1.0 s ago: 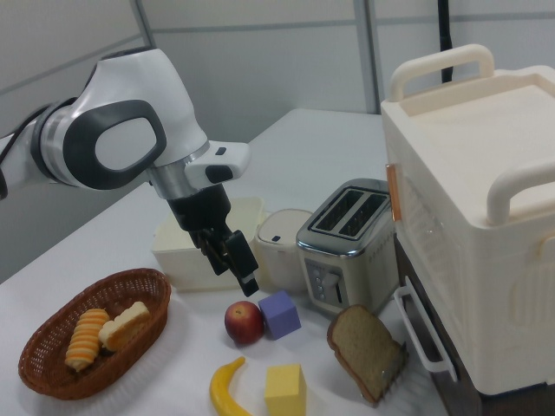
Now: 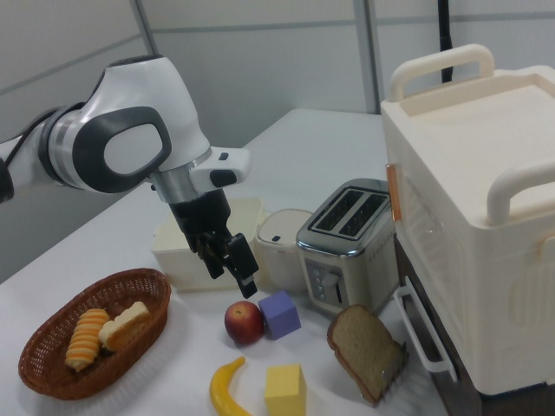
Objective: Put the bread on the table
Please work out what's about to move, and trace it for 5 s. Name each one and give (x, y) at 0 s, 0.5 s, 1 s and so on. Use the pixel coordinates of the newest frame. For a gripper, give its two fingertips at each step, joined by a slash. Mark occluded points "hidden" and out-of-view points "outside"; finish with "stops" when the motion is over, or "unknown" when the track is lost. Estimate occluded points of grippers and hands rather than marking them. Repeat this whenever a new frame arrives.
gripper: (250, 293)/(221, 277) (233, 303)/(204, 284) (173, 282)/(144, 269) (137, 291)/(108, 280) (126, 296)/(97, 285) (123, 308)/(94, 298) (131, 317)/(102, 307) (138, 322)/(109, 311) (144, 325)/(116, 315) (144, 327)/(116, 317) (142, 331)/(115, 321)

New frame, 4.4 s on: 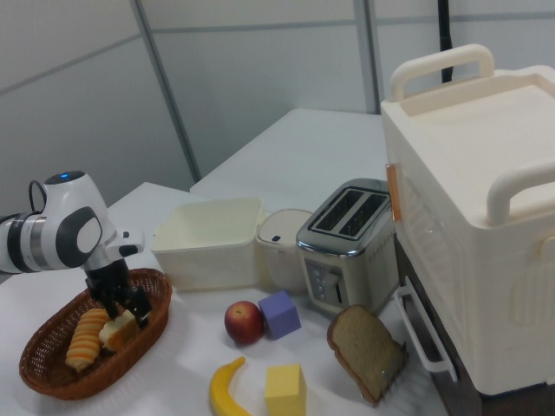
small golden bread piece: (125, 327) (127, 327) (128, 327) (143, 314) (166, 291) (187, 304) (197, 332) (194, 335) stops
gripper: (144, 326)/(116, 316) (142, 330)/(115, 320) (134, 332)/(125, 328) (134, 305)/(131, 304) (162, 278)/(159, 277) (184, 287)/(175, 282) (190, 288)/(164, 274) (215, 290)/(193, 273) (261, 272)/(237, 249) (269, 280)/(244, 253) (260, 275)/(235, 247)

